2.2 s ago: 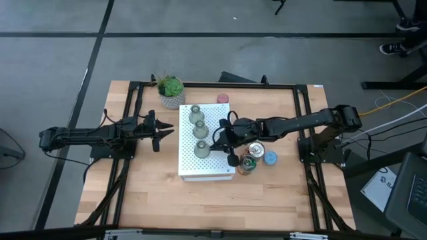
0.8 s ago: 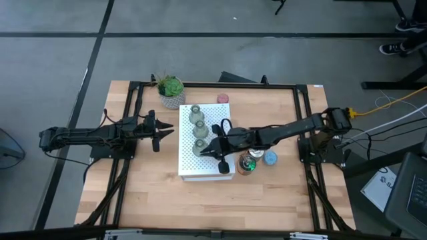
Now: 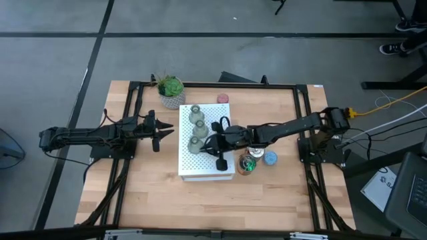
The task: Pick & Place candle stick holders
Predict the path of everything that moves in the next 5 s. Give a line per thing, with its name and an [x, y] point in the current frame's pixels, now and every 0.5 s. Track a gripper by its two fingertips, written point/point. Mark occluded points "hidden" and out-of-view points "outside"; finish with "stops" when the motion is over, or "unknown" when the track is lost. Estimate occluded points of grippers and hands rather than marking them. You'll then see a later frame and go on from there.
right gripper: [199, 149]/[199, 151] [205, 148]/[205, 149] [205, 131]/[205, 133] [206, 124]/[206, 125] [207, 118]/[207, 119] [203, 115]/[203, 117] [199, 113]/[199, 114] [199, 109]/[199, 111] [198, 111]/[198, 112] [202, 119]/[202, 120] [198, 127]/[198, 128]

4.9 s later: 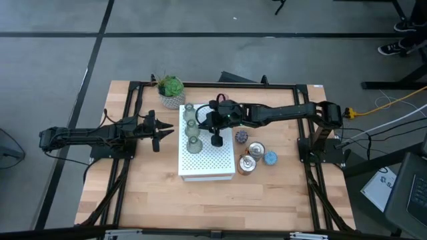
right gripper: [197, 126]/[197, 127] [201, 130]/[201, 131] [199, 137]/[199, 138] [205, 143]/[205, 144] [223, 148]/[223, 150] [240, 153]/[241, 156] [247, 149]/[250, 156] [246, 145]/[250, 153] [248, 149]/[252, 159] [253, 149]/[256, 162] [256, 149]/[261, 166]

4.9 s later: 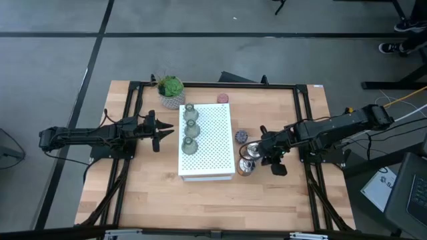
silver soda can: [254, 151] [254, 151] [254, 151] [254, 151] [254, 151] [256, 148] [262, 141] [260, 133] [259, 124] [251, 111] [232, 105]
right gripper: [256, 149]/[260, 165] [258, 150]/[264, 167] [259, 150]/[264, 166] [251, 147]/[258, 163] [248, 146]/[255, 161] [252, 141]/[258, 155] [258, 134]/[262, 149] [258, 126]/[261, 141] [257, 117]/[260, 131] [250, 103]/[251, 118] [230, 99]/[232, 113]

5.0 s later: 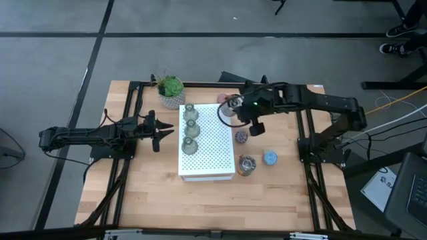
silver soda can: [232, 105] [224, 107] [217, 109] [211, 110] [212, 110] [211, 110] [208, 112] stops
right gripper: [230, 99]/[232, 113] [222, 101]/[225, 115] [214, 102]/[218, 117] [208, 104]/[213, 118] [209, 103]/[214, 117] [208, 104]/[213, 118] [205, 105]/[211, 120] [205, 105]/[212, 121] [211, 103]/[217, 119] [215, 103]/[220, 115] [215, 104]/[217, 113]

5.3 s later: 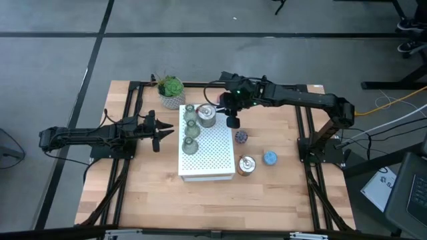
right gripper: [216, 105]/[216, 112] [237, 118]/[238, 125] [252, 146]/[255, 152] [253, 158]/[256, 164] [251, 157]/[255, 163] [248, 162]/[254, 172] [243, 160]/[250, 175] [242, 159]/[248, 174] [244, 159]/[250, 173] [246, 159]/[252, 173] [247, 159]/[254, 173]

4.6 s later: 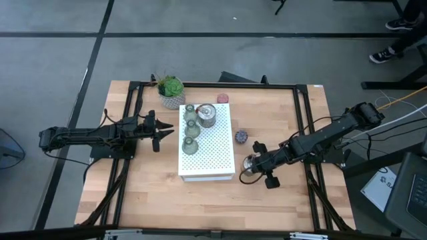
orange soda can: [250, 165] [251, 165] [253, 159] [252, 149] [241, 138] [226, 134] [212, 136] [209, 135] stops
right gripper: [246, 159]/[252, 173] [248, 159]/[254, 172] [250, 153]/[256, 167] [249, 142]/[255, 156] [238, 131]/[245, 145] [222, 128]/[229, 141] [208, 129]/[216, 143] [205, 129]/[213, 141] [203, 129]/[212, 142] [202, 129]/[211, 143] [219, 128]/[229, 143]

